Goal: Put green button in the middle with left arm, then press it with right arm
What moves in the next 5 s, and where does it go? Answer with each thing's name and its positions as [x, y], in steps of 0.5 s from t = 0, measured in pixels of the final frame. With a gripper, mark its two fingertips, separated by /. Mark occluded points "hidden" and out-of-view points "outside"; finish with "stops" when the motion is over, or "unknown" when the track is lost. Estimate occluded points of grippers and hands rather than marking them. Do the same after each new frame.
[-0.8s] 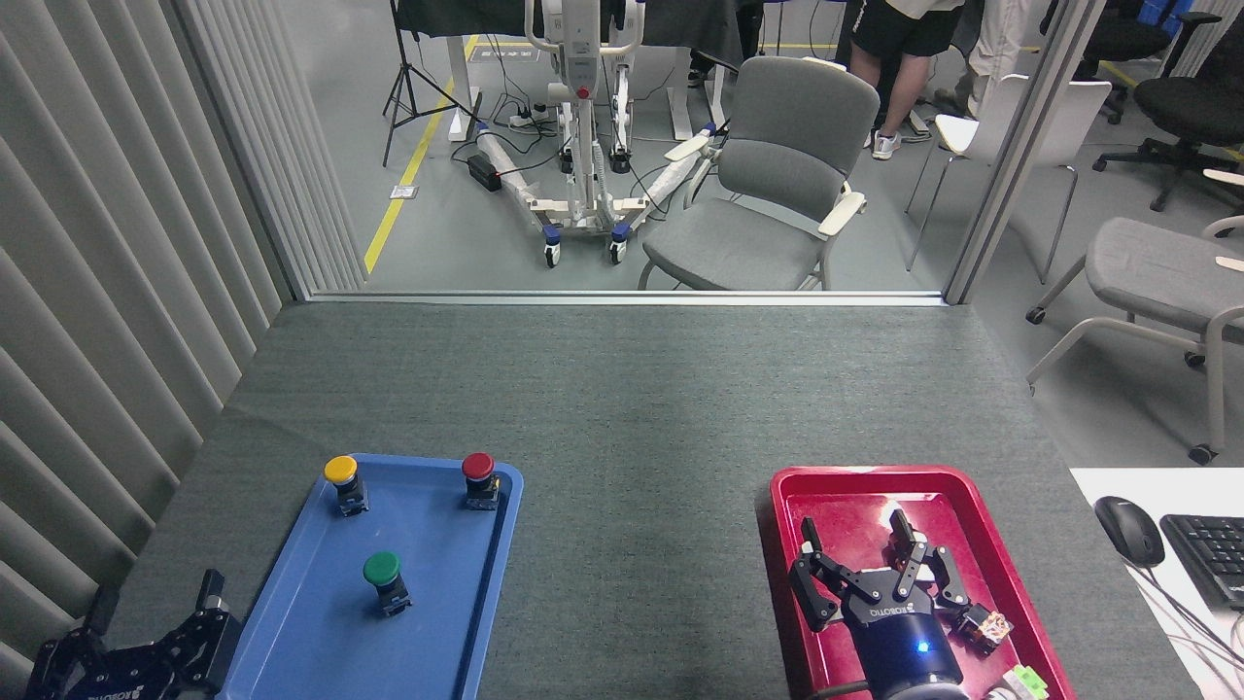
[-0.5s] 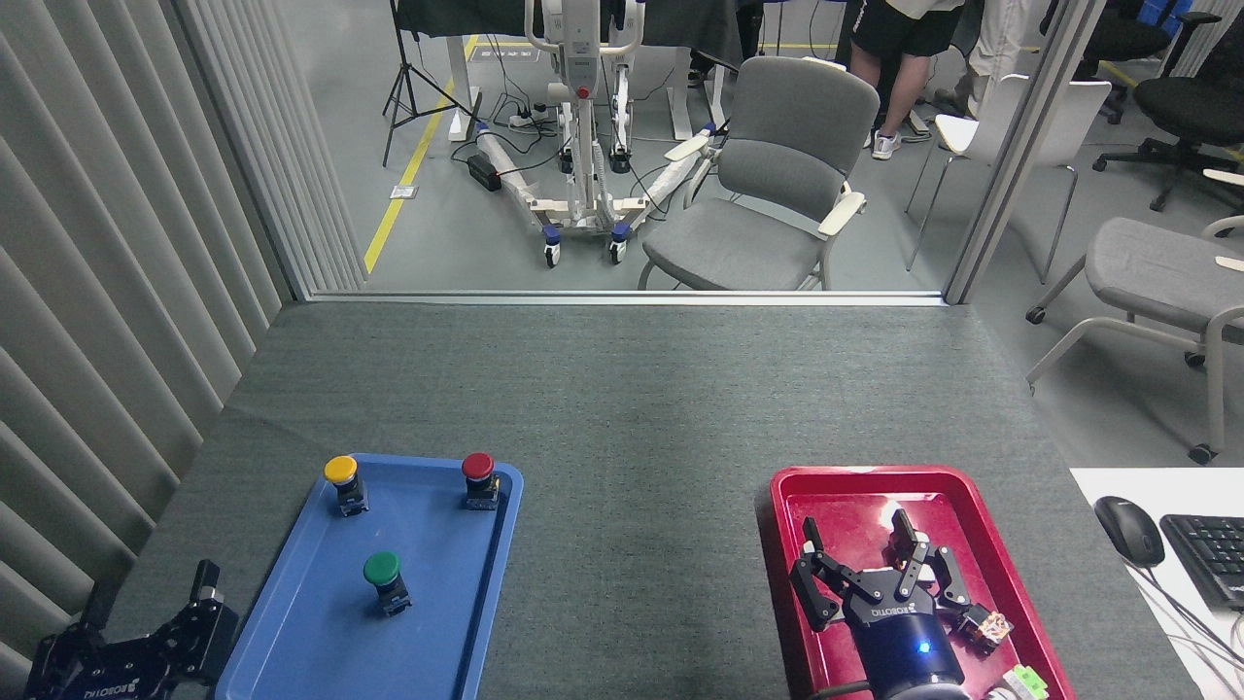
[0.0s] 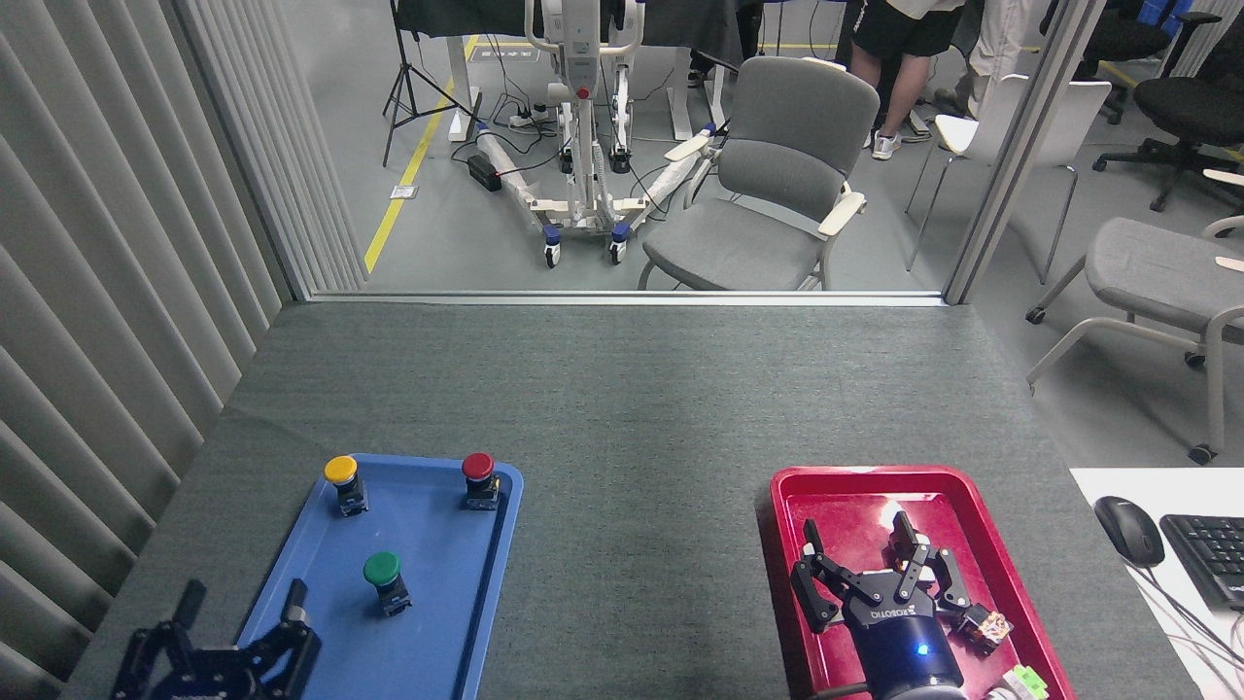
green push button: [387, 583] [387, 583] [387, 583] [383, 583] [434, 558] [609, 575] [664, 592] stops
robot's left gripper: [193, 571]/[287, 569] [344, 606]/[431, 599] [364, 583]/[443, 576] [383, 569]/[392, 568] [396, 550]/[396, 550] [651, 556]/[651, 556] [639, 569]/[701, 614] [473, 544]/[550, 569] [275, 555]/[363, 556] [255, 566]/[344, 563] [234, 570]/[324, 564]
robot's right gripper: [894, 513]/[811, 522] [887, 514]/[804, 524] [887, 514]/[804, 523] [887, 516]/[805, 526] [888, 517]/[805, 527] [889, 519]/[806, 528] [878, 524]/[798, 535] [760, 528]/[750, 531] [667, 562]/[662, 564] [677, 574]/[672, 576] [728, 544]/[651, 565]

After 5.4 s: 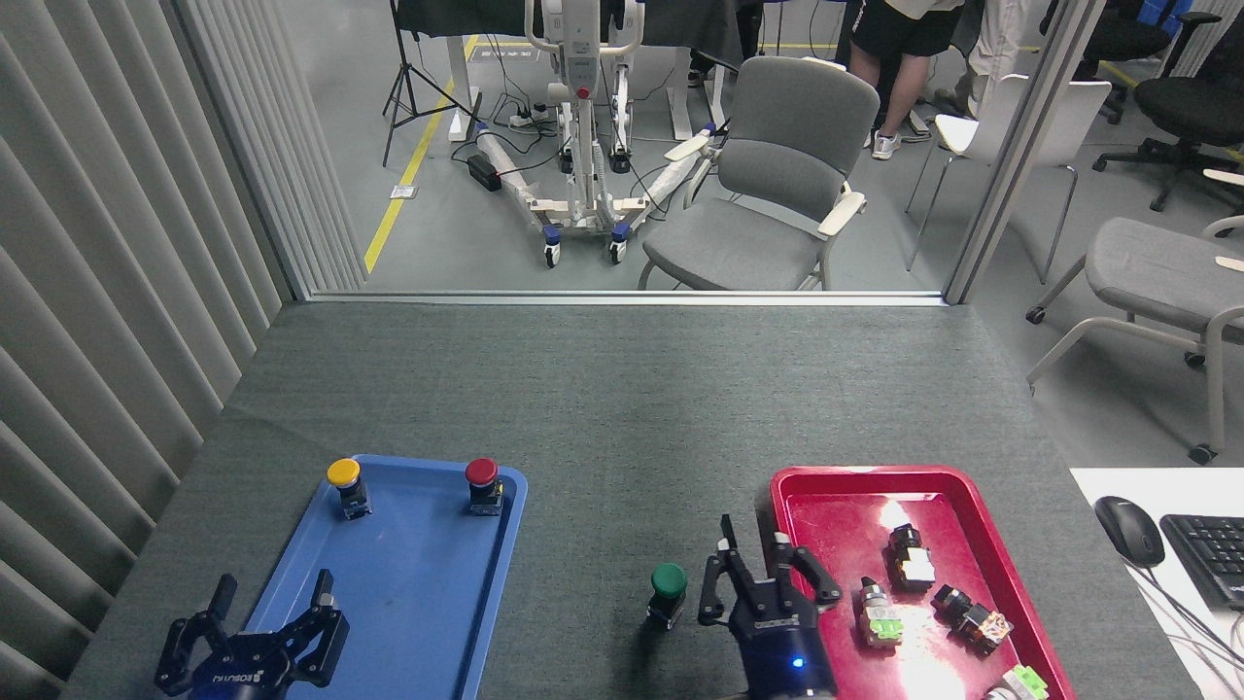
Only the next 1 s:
robot's right gripper: [796, 520]/[715, 529] [914, 536]/[827, 535] [916, 556]/[829, 553]

